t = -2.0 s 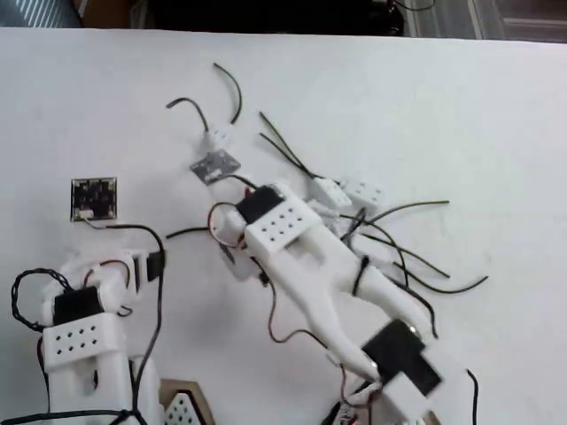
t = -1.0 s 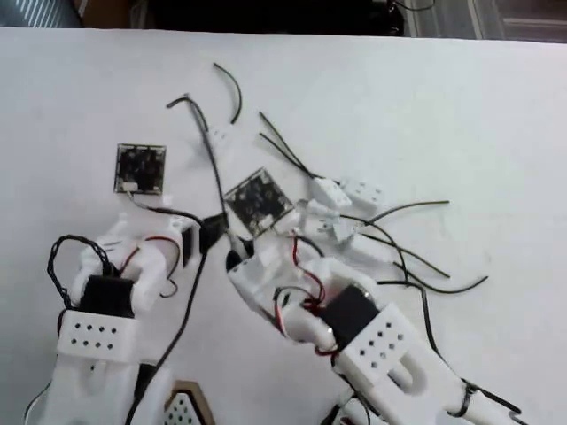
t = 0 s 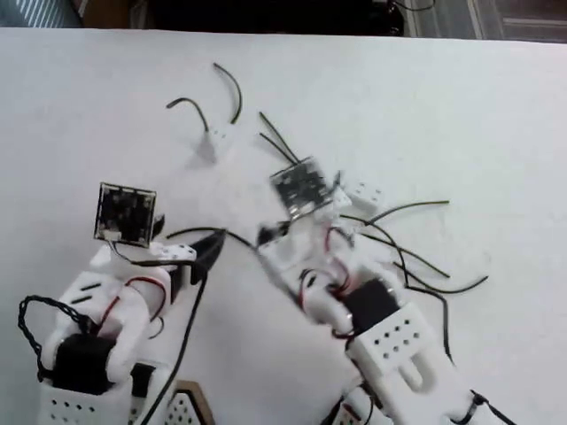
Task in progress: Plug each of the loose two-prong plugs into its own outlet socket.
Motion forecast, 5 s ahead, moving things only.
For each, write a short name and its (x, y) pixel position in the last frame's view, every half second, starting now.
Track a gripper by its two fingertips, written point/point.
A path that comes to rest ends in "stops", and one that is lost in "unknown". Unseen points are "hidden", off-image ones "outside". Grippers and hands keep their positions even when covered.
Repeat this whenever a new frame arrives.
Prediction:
white two-prong plug with black cord: (268, 234) (386, 165) (428, 158) (470, 151) (470, 151) (466, 150) (456, 150) (437, 152) (421, 153) stops
white outlet socket with dark cord: (369, 251) (369, 251) (369, 251) (369, 251) (362, 253) (325, 250) (262, 243) (230, 255) (201, 264) (190, 259) (188, 261)
white two-prong plug with dark cord: (321, 210) (321, 210) hidden hidden (321, 207) hidden hidden hidden (288, 172) stops
white two-prong plug with dark cord: (346, 230) (346, 230) hidden hidden (349, 237) (348, 240) (345, 246) stops
left gripper: (225, 230)/(164, 216) (263, 251)/(217, 229) (316, 265)/(286, 234) (369, 279)/(355, 238) (360, 272)/(353, 241) (325, 265)/(319, 238) (266, 256)/(256, 230) (235, 277)/(218, 244) (207, 289)/(185, 253) (192, 266)/(175, 246) (190, 266)/(172, 244)
right gripper: (261, 229)/(274, 227) (380, 157)/(390, 161) (421, 149)/(433, 156) (462, 141)/(476, 151) (462, 141)/(476, 151) (457, 140)/(471, 150) (447, 140)/(461, 150) (428, 142)/(441, 152) (412, 143)/(425, 153) stops

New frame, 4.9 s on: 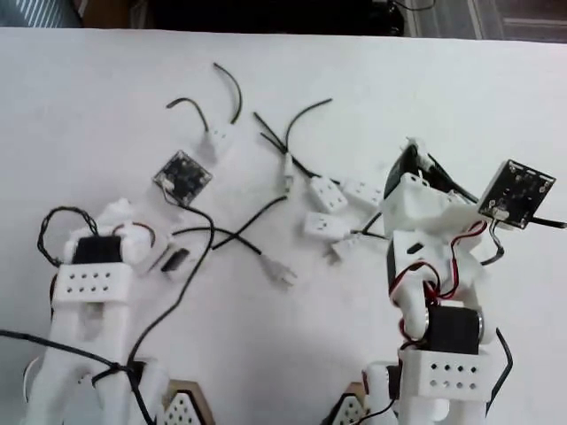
white two-prong plug with black cord: (421, 153) (413, 158) (413, 158) (413, 158) (386, 165) (300, 198) (230, 251) hidden hidden hidden hidden
white outlet socket with dark cord: (188, 261) (189, 260) (183, 250) (213, 249) (209, 268) (214, 262) (212, 265) (207, 270) (205, 263) stops
left gripper: (189, 261)/(172, 243) (193, 283)/(174, 248) (191, 267)/(176, 239) (224, 266)/(206, 239) (217, 276)/(184, 240) (177, 249)/(128, 223) (151, 270)/(98, 259) (153, 276)/(99, 270) stops
right gripper: (412, 143)/(425, 153) (403, 146)/(418, 157) (403, 147)/(418, 158) (403, 147)/(418, 158) (376, 153)/(392, 162) (290, 193)/(306, 193) (215, 256)/(231, 247) (200, 270)/(213, 260) (197, 264)/(210, 254) stops

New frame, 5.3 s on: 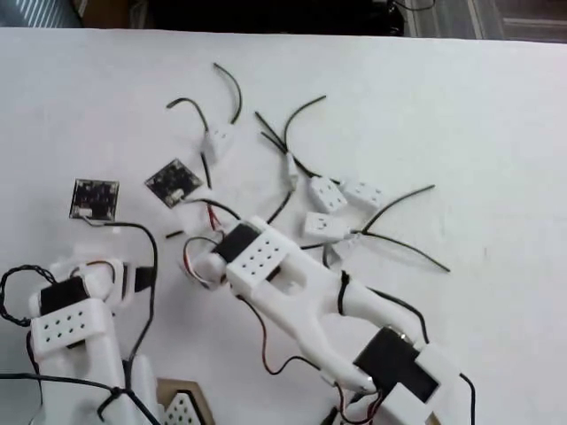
white two-prong plug with black cord: hidden hidden hidden hidden hidden (217, 271) (221, 264) (226, 256) hidden (182, 208) (165, 194)
white outlet socket with dark cord: (210, 263) (220, 263) (221, 267) (221, 272) (225, 270) (228, 269) (228, 268) (226, 266) (209, 257) (177, 225) (155, 210)
left gripper: (154, 277)/(101, 272) (154, 277)/(101, 272) (154, 277)/(101, 272) (154, 277)/(101, 272) (152, 281)/(98, 268) (186, 306)/(149, 270) (209, 305)/(181, 264) (228, 296)/(204, 254) (223, 275)/(203, 244) (193, 237)/(170, 217) (171, 208)/(146, 197)
right gripper: (198, 266)/(212, 255) (212, 267)/(225, 258) (213, 273)/(227, 262) (215, 278)/(228, 267) (214, 275)/(227, 265) (255, 238)/(273, 230) (270, 223)/(288, 216) (274, 217)/(293, 210) (278, 213)/(297, 206) (288, 209)/(309, 203) (290, 208)/(311, 202)

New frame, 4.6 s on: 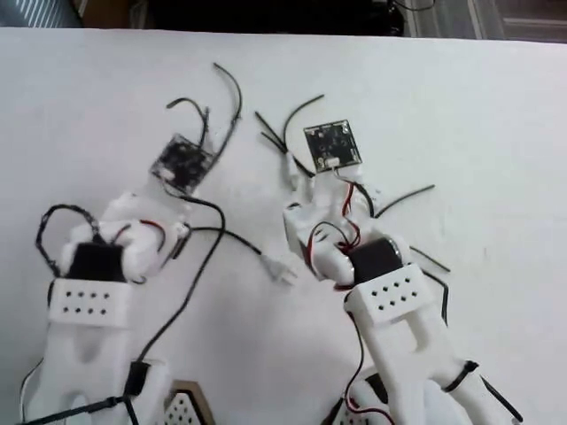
white two-prong plug with black cord: (182, 208) (161, 190) (178, 153) (186, 157) (195, 161) (203, 166) stops
white outlet socket with dark cord: (171, 219) (152, 208) (164, 166) (169, 165) (173, 164) (178, 163) stops
white socket and plug pair with olive cords: (217, 142) (217, 142) (210, 139) (203, 135) (196, 131) (190, 127) stops
left gripper: (187, 229)/(163, 212) (167, 203)/(142, 194) (179, 175)/(152, 164) (174, 190)/(137, 179) (169, 205)/(122, 195) (164, 220)/(106, 211) (165, 246)/(116, 245) (169, 255)/(123, 253) stops
right gripper: (290, 208)/(311, 202) (290, 208)/(311, 202) (290, 208)/(311, 202) (283, 224)/(305, 216) (276, 241)/(299, 230) (269, 257)/(293, 243) (265, 283)/(289, 265) (260, 281)/(285, 263) (263, 277)/(285, 261) stops

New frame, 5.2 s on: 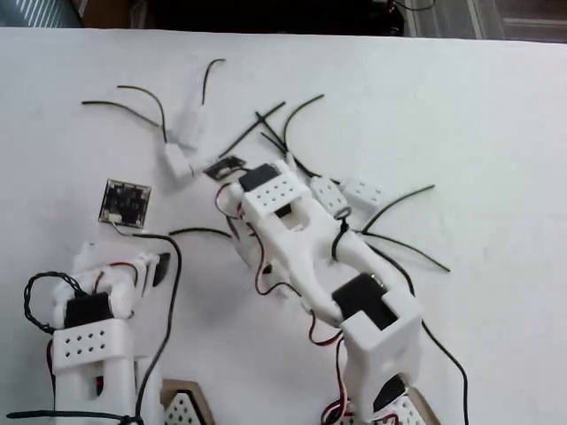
white two-prong plug with black cord: (276, 272) (273, 273) (272, 272) (270, 270) (269, 267) (268, 266) (268, 266) (267, 266) (266, 267) (265, 257) (269, 241)
left gripper: (169, 257)/(124, 254) (169, 257)/(124, 254) (169, 257)/(124, 254) (169, 257)/(124, 254) (169, 257)/(124, 254) (169, 257)/(124, 254) (169, 257)/(124, 254) (169, 257)/(124, 254) (169, 257)/(124, 254) (169, 257)/(124, 254) (161, 233)/(106, 228)
right gripper: (267, 275)/(283, 264) (267, 279)/(283, 267) (268, 284)/(283, 269) (268, 290)/(283, 270) (265, 279)/(280, 266) (265, 278)/(277, 266) (264, 278)/(277, 266) (263, 279)/(276, 267) (261, 279)/(276, 267) (260, 267)/(273, 256) (262, 248)/(277, 240)

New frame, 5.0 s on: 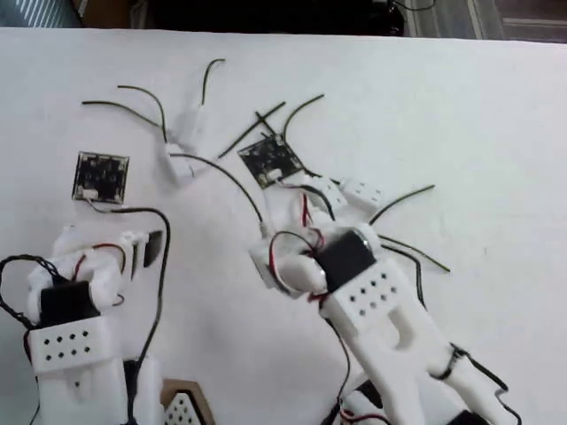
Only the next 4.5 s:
white two-prong plug with black cord: (269, 241) (266, 240) (258, 243) (249, 249) (248, 259) (256, 261) (304, 224) (376, 173) (400, 167) (408, 165)
left gripper: (161, 233)/(106, 228) (199, 237)/(144, 221) (221, 235)/(167, 214) (234, 229)/(180, 209) (243, 231)/(190, 208) (245, 236)/(193, 211) (245, 233)/(194, 208) (263, 209)/(214, 188) (318, 190)/(272, 171) (342, 193)/(296, 174)
right gripper: (262, 248)/(277, 240) (258, 245)/(275, 237) (251, 248)/(268, 241) (241, 256)/(258, 248) (239, 263)/(256, 254) (246, 260)/(263, 251) (294, 218)/(311, 217) (371, 168)/(384, 173) (396, 164)/(409, 171) (405, 162)/(417, 170)

